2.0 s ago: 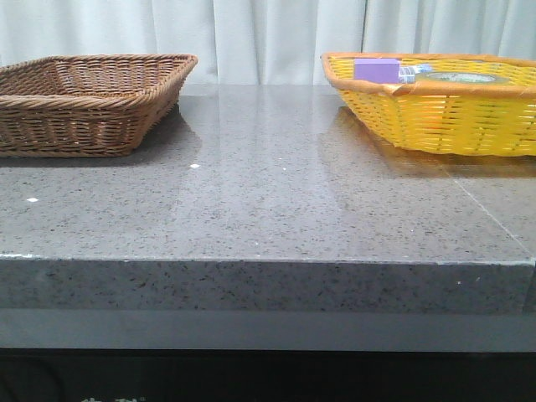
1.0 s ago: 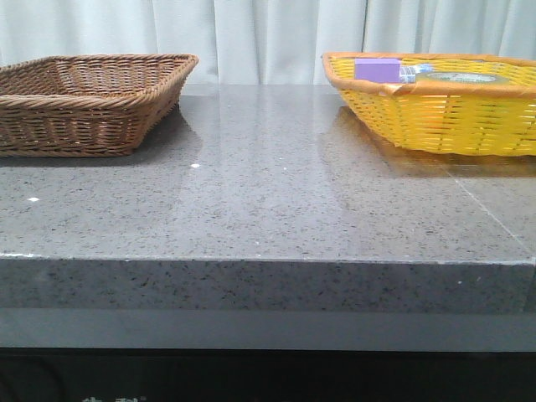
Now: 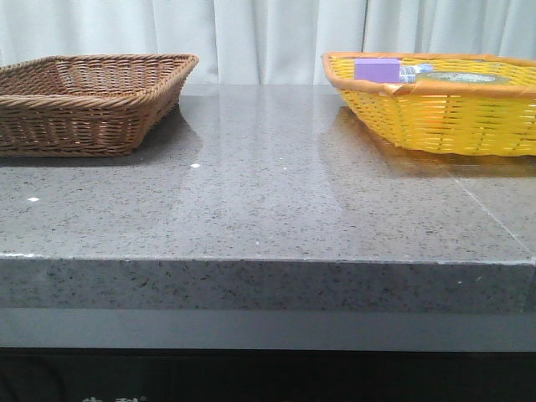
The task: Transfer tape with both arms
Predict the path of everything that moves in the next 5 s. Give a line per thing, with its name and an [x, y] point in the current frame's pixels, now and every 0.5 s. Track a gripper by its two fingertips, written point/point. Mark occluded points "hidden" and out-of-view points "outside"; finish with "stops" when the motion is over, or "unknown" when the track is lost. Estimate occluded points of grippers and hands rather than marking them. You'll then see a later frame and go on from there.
robot's right gripper: outside outside outside outside outside [481, 54]/[524, 61] [473, 88]/[502, 92] [480, 85]/[499, 88] outside outside [268, 38]/[286, 35]

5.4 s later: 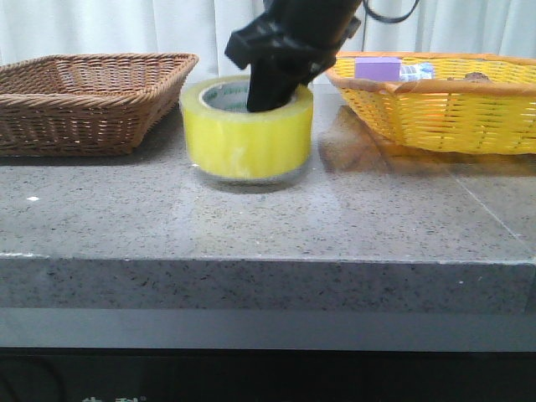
yellow tape roll: [247, 130] [247, 143] [246, 151] [246, 151] [246, 151] [246, 151] [246, 151] [246, 151] [246, 151] [240, 149] [237, 86]
robot's left gripper: outside outside outside outside outside outside outside/[167, 13] [215, 91]/[223, 116] [233, 152]/[239, 180] [241, 160]/[243, 169] [244, 106]/[248, 113]
robot's right gripper: [261, 105]/[277, 100] [259, 129]/[276, 122] [245, 49]/[280, 45] outside outside outside stops

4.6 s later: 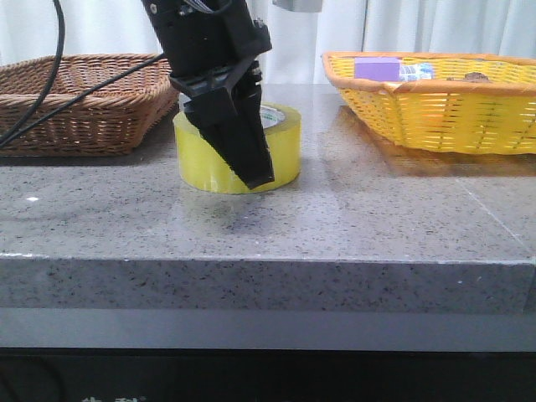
yellow tape roll: [238, 148] [237, 67] [144, 19] [82, 44] [68, 78] [73, 92] stops
robot's left gripper: [241, 158]/[243, 168] [243, 80]/[247, 87] [165, 25]/[176, 30] [71, 32]/[84, 35] [96, 95]/[108, 98] [88, 94]/[115, 101] [53, 6]/[89, 10] outside outside stops

